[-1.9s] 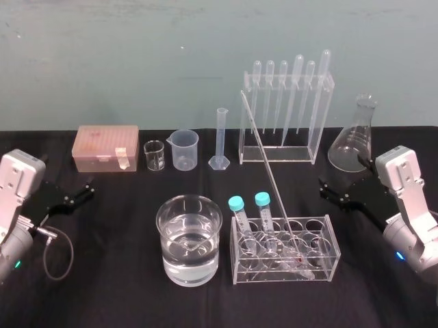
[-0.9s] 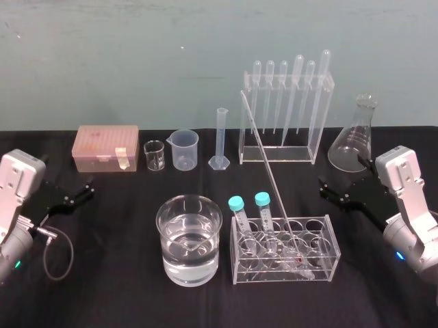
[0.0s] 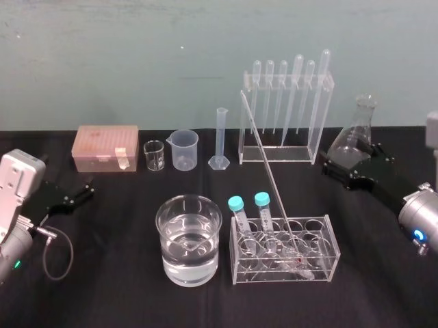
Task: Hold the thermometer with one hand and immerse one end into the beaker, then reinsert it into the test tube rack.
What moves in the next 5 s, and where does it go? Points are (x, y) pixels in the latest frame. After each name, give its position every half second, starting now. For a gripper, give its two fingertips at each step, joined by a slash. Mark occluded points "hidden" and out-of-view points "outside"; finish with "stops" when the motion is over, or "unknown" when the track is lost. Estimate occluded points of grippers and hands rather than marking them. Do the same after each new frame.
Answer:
glass thermometer with red tip: (271, 176) (271, 176) (271, 176) (271, 176) (271, 176) (271, 176) (272, 172) (278, 152) (289, 122) (268, 100) (200, 90)
robot's right gripper: (315, 152)/(350, 140) (271, 134)/(301, 117) (229, 142)/(256, 122) (224, 144)/(252, 123) (228, 140)/(248, 125) (236, 135)/(243, 130) (240, 133)/(242, 131) (255, 112)/(258, 110) (276, 103)/(278, 102) (280, 15)/(282, 13) outside

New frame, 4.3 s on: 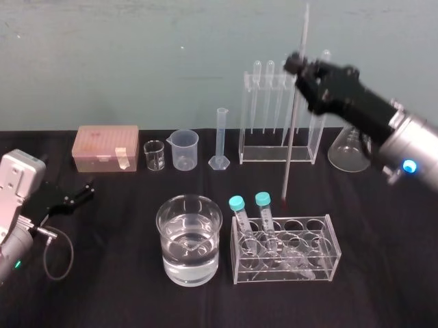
glass thermometer with red tip: (295, 104) (227, 94) (173, 94) (174, 136) (175, 178) (176, 179) (176, 180) (175, 182) stops
robot's right gripper: (281, 61)/(283, 59) outside (138, 51)/(140, 49) (137, 127)/(139, 125) (146, 138)/(147, 136) (146, 138)/(147, 135) (147, 140)/(148, 137) (146, 143)/(147, 141) stops

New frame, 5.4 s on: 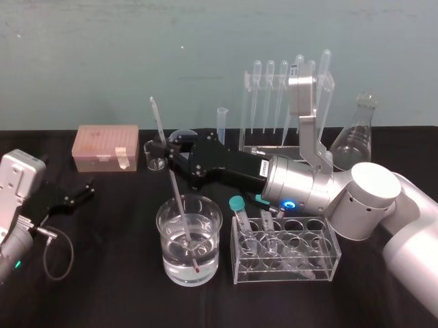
glass thermometer with red tip: (174, 184) (175, 185) (175, 185) (175, 185) (175, 185) (175, 184) (185, 125) (228, 92) (288, 101) (308, 121) (294, 138)
robot's right gripper: (145, 146)/(146, 143) (145, 147)/(147, 144) (146, 146)/(147, 144) (145, 146)/(146, 143) (145, 147)/(146, 144) (146, 148)/(147, 145) (150, 92)/(151, 89) outside (291, 36)/(293, 34) (294, 78)/(296, 76) (276, 96)/(278, 94)

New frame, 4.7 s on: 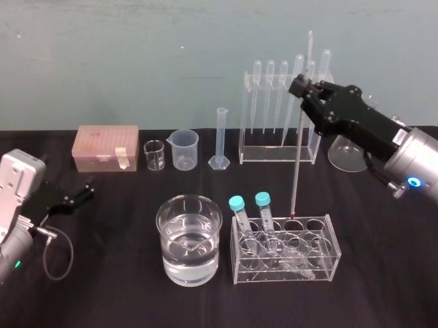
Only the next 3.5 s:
glass thermometer with red tip: (301, 125) (289, 147) (287, 159) (284, 170) (277, 174) (270, 178) stops
robot's right gripper: (285, 82)/(288, 81) (271, 106)/(273, 105) (267, 123)/(269, 121) (264, 128)/(266, 126) (260, 128)/(268, 121) (253, 132)/(273, 115) (296, 89)/(330, 75) (324, 161)/(361, 148)

